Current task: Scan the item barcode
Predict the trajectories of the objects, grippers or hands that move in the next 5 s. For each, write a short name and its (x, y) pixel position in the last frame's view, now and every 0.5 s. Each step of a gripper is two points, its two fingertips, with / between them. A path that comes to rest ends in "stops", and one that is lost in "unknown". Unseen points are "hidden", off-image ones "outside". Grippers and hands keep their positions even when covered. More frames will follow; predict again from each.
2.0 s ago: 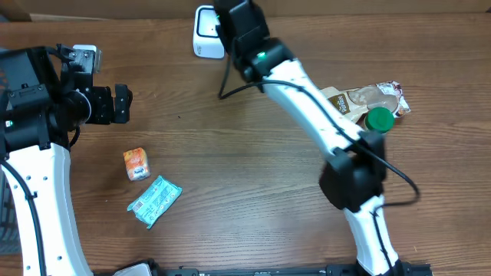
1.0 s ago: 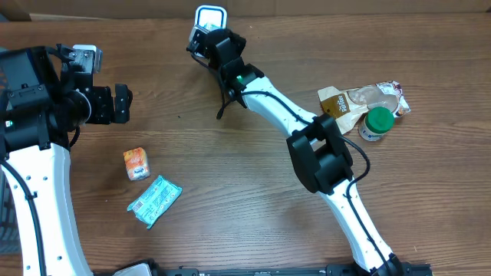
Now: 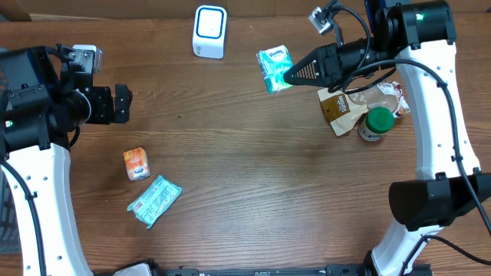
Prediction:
small teal tissue pack: (275, 68) (283, 76) (335, 103) (338, 128) (336, 142) (336, 142) (336, 142) hidden hidden hidden hidden
large teal wipes packet: (155, 201) (155, 201) (155, 201) (155, 201) (155, 201) (155, 201) (161, 196) (189, 173) (217, 150) (221, 149) (219, 154)
robot's right gripper: (286, 79)/(286, 79) (294, 83)/(294, 83) (339, 107)/(339, 107) (343, 125)/(366, 130) (246, 107)/(266, 105) (176, 182)/(190, 173) (170, 195)/(173, 192) (206, 159)/(206, 159) (227, 146)/(241, 146) (234, 145)/(238, 145) (236, 143)/(246, 144)

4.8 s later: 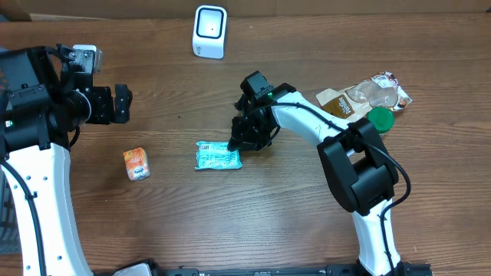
large teal wipes packet: (219, 155) (220, 153) (225, 147) (239, 117) (255, 96) (247, 58) hidden (226, 8) hidden hidden (277, 28)
robot's right gripper: (231, 149)/(236, 149) (238, 148)/(253, 151) (232, 158)/(233, 159) (251, 120)/(251, 120) (272, 115)/(272, 115) (276, 94)/(276, 94) outside outside (230, 2)/(230, 2) (232, 13)/(232, 13) (271, 14)/(271, 14)

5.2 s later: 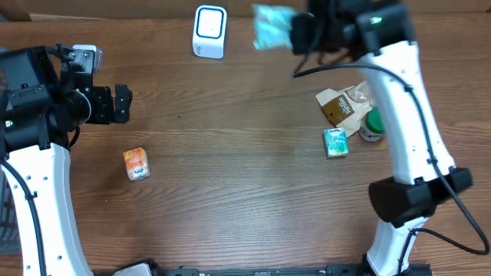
large teal wipes packet: (277, 28) (290, 62) (303, 97) (311, 117) stops
orange tissue pack: (137, 164) (137, 164) (137, 164) (137, 164) (137, 164) (137, 164) (150, 154) (168, 142) (193, 126) (224, 94) (242, 71)
robot's right gripper: (296, 40)/(296, 40) (319, 88)/(319, 88) (320, 116)/(336, 118) (297, 80)/(317, 83) (180, 118)/(196, 113) (143, 164)/(157, 152) (144, 168)/(151, 161) (162, 177)/(163, 177) (204, 136)/(204, 136) (226, 114)/(226, 114) (252, 85)/(252, 85)

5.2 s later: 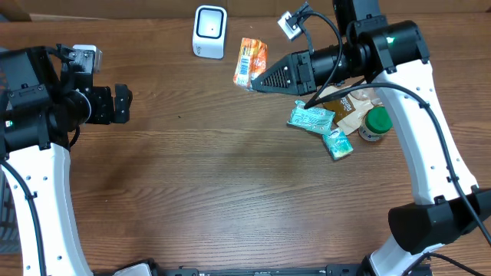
orange tissue pack: (250, 64) hidden hidden hidden hidden hidden (308, 46) (327, 88) (341, 121) stops
robot's right gripper: (255, 86)/(255, 86) (251, 89)/(251, 89) outside (228, 16)/(228, 16) (229, 23)/(229, 23) (231, 24)/(231, 24) (321, 74)/(321, 74) (348, 121)/(353, 121) (350, 119)/(367, 120) (366, 108)/(417, 113) (395, 123)/(452, 123)

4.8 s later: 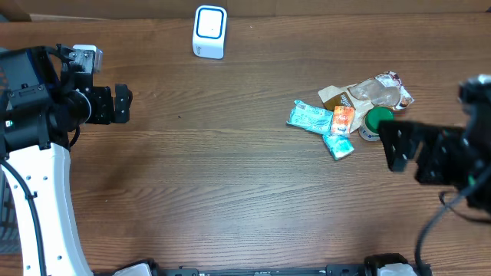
robot's left gripper: (86, 94)/(131, 96) (86, 94)/(131, 96) (86, 94)/(131, 96) (86, 94)/(131, 96) (86, 94)/(131, 96) (86, 94)/(131, 96) (86, 94)/(131, 96) (100, 128)/(149, 136) (102, 146)/(153, 151) (118, 161)/(162, 164) (117, 161)/(161, 163)
robot's right gripper: (384, 127)/(438, 129) (368, 111)/(418, 109) (340, 146)/(379, 138) (336, 159)/(373, 152) stops

